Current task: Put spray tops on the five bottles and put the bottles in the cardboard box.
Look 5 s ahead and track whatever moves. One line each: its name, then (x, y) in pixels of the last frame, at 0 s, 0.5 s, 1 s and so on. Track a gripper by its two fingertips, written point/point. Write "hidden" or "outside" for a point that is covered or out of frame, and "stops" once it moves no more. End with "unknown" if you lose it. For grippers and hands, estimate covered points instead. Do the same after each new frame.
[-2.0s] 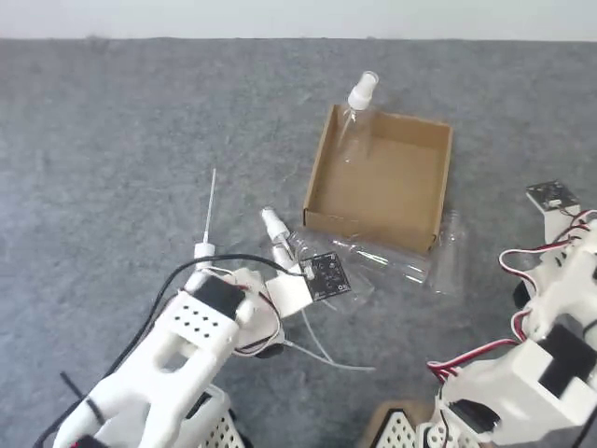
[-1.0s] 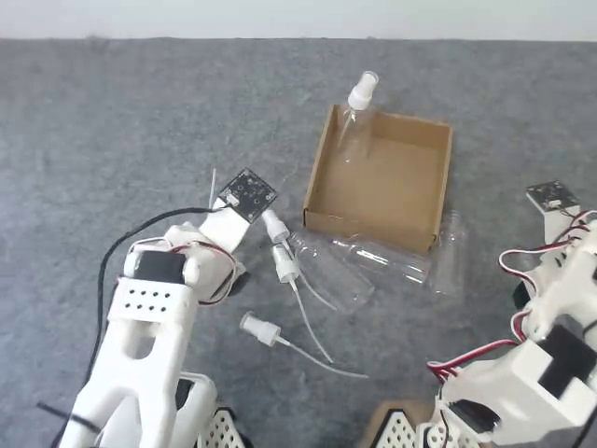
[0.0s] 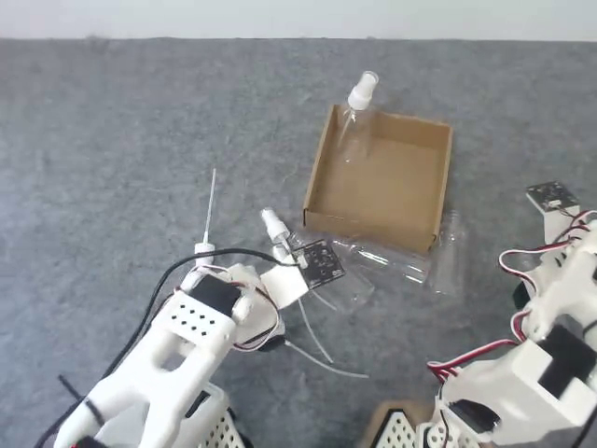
white spray top: (281, 341) (252, 325) (235, 309) (228, 311) (226, 315) (226, 315) hidden hidden hidden (223, 253) (224, 254)
left gripper: (239, 312)/(241, 336) (223, 296)/(233, 314) (206, 282)/(220, 299) (199, 281)/(214, 297) (200, 280)/(220, 295) (213, 281)/(238, 293) (217, 266)/(237, 276) (220, 251)/(236, 259) (221, 239)/(238, 246) (223, 226)/(240, 234) (224, 226)/(242, 234)
right gripper: (524, 301)/(562, 289) (524, 301)/(562, 289) (524, 301)/(562, 289) (524, 301)/(562, 289) (524, 301)/(562, 289) (525, 301)/(564, 290) (530, 304)/(569, 292) (535, 306)/(574, 294) stops

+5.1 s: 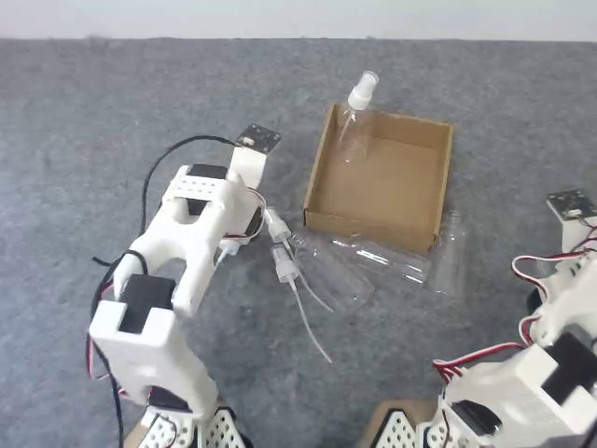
white spray top: (225, 254) hidden hidden (207, 263) (207, 263) (207, 263) (179, 211) (155, 162) (162, 137) (193, 135) (221, 140)
clear plastic bottle: hidden hidden hidden hidden hidden (553, 295) (417, 266) (303, 248) (288, 267) (284, 272) (285, 274)
left gripper: (224, 227)/(243, 234) (196, 208)/(215, 214) (198, 223)/(217, 228) (200, 234)/(219, 239) (200, 234)/(219, 239) (200, 234)/(219, 239) (165, 179)/(192, 178) (132, 127)/(165, 120) (128, 103)/(162, 91) (162, 97)/(193, 86) (192, 101)/(224, 92)
right gripper: (537, 308)/(576, 296) (537, 305)/(576, 293) (534, 289)/(574, 278) (529, 280)/(570, 271) (520, 292)/(558, 282) (525, 265)/(562, 256) (391, 257)/(425, 239) (277, 255)/(309, 227) (253, 268)/(285, 234) (247, 269)/(278, 233) (248, 271)/(278, 236)

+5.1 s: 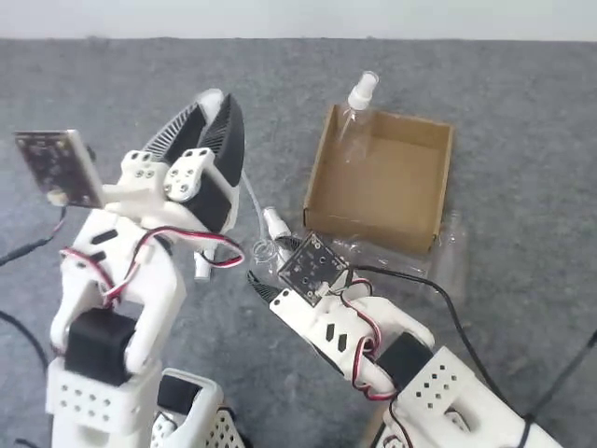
white spray top: (226, 142) (230, 154) (214, 143) (221, 135) (226, 142) (227, 144) (239, 162) (259, 189) (250, 195) (245, 200) (254, 199)
clear plastic bottle: (285, 274) (285, 274) (285, 274) (285, 274) (286, 275) (286, 276) (286, 276) (287, 256) (280, 248) (274, 242) (279, 237)
left gripper: (198, 103)/(230, 93) (204, 118)/(235, 108) (186, 105)/(216, 95) (195, 97)/(227, 88) (200, 103)/(232, 95) (200, 105)/(233, 96) (214, 124)/(244, 117) (236, 155)/(264, 153) (227, 161)/(256, 161) (208, 163)/(239, 164) (171, 152)/(202, 147)
right gripper: (248, 272)/(278, 237) (248, 272)/(278, 237) (248, 272)/(278, 237) (248, 272)/(278, 237) (248, 272)/(278, 238) (250, 274)/(279, 241) (250, 274)/(279, 241) (249, 259)/(282, 221) (243, 251)/(275, 214) (239, 241)/(272, 207) (243, 231)/(277, 205)

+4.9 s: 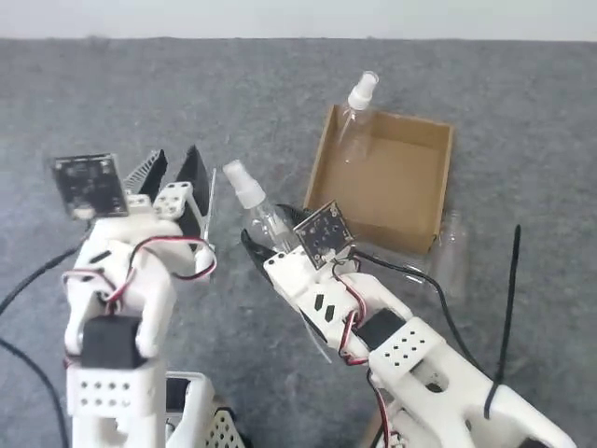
white spray top: (253, 199) (261, 200) (264, 200) (264, 201) (266, 209) (270, 191) (274, 165) (278, 140) (298, 161) (343, 161) (421, 114)
clear plastic bottle: (279, 237) (281, 238) (282, 237) (282, 238) (283, 242) (285, 227) (287, 206) (289, 185) (297, 200) (333, 195) (407, 146)
left gripper: (162, 150)/(194, 146) (204, 157)/(233, 155) (210, 141)/(241, 143) (214, 143)/(244, 145) (222, 155)/(252, 158) (233, 172)/(267, 185) (245, 190)/(283, 215) (257, 207)/(299, 244) (262, 210)/(303, 250) (257, 208)/(288, 237) (238, 204)/(249, 203)
right gripper: (243, 231)/(277, 204) (244, 231)/(279, 205) (246, 229)/(281, 203) (248, 232)/(282, 206) (248, 235)/(282, 209) (251, 218)/(288, 193) (254, 196)/(296, 172) (258, 174)/(304, 152) (269, 184)/(318, 166) (309, 174)/(356, 164) (390, 125)/(429, 122)

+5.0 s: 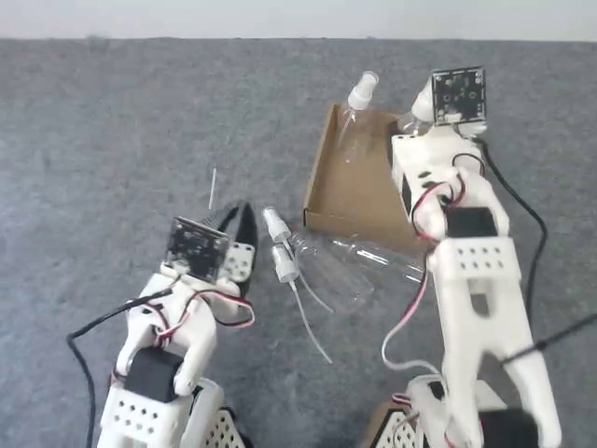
white spray top: (421, 114) (424, 102) (421, 109) (420, 110) (422, 110) hidden hidden hidden hidden (432, 112) (432, 112)
clear plastic bottle: (407, 146) (411, 133) (409, 139) (409, 140) (410, 140) hidden hidden hidden hidden (420, 145) (420, 145)
left gripper: (238, 204)/(249, 203) (229, 194)/(234, 196) stops
right gripper: (390, 125)/(429, 122) (397, 108)/(435, 109) (395, 114)/(432, 114) (395, 114)/(432, 114) (396, 114)/(434, 115) (401, 115)/(447, 114) (401, 116)/(460, 114) (393, 148)/(450, 139) (379, 201)/(423, 182) (366, 255)/(395, 224) (357, 280)/(381, 244)

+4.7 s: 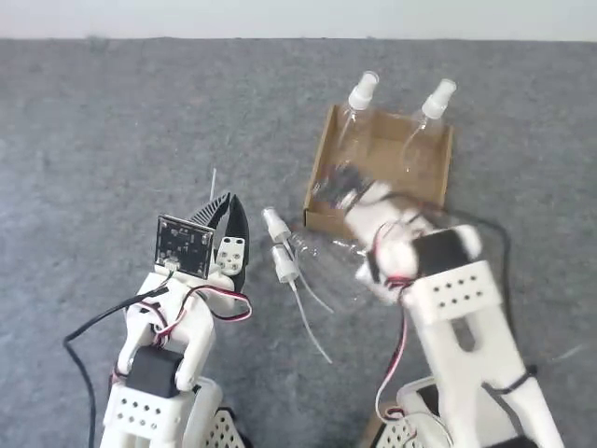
clear plastic bottle: (385, 260) (375, 261) (372, 262) (366, 271) (360, 277) (407, 266) (488, 262) (537, 277) (532, 283) (526, 288) (523, 291)
clear plastic bottle: (333, 272) (330, 274) (330, 275) (319, 269) (308, 265) stops
white spray top: (293, 283) (288, 284) (286, 284) stops
white spray top: (205, 243) (205, 243) (205, 243) (205, 243) (205, 243) (205, 243) (205, 243) (198, 244) (180, 249) (161, 253) (150, 256)
left gripper: (229, 192)/(235, 194) (229, 192)/(235, 194) (229, 192)/(235, 194) (229, 192)/(235, 194) (229, 192)/(235, 194) (226, 189)/(232, 191) (212, 192)/(219, 194) (189, 205)/(198, 207) (172, 216)/(183, 220) (156, 228)/(168, 232) (145, 234)/(160, 239)
right gripper: (360, 276)/(384, 241) (354, 283)/(379, 245) (354, 283)/(378, 247) (354, 293)/(377, 261) (358, 307)/(379, 274) (402, 303)/(426, 271) (475, 299)/(504, 273) (521, 308)/(553, 288) (517, 312)/(549, 293) (513, 317)/(545, 297) (511, 319)/(543, 300)

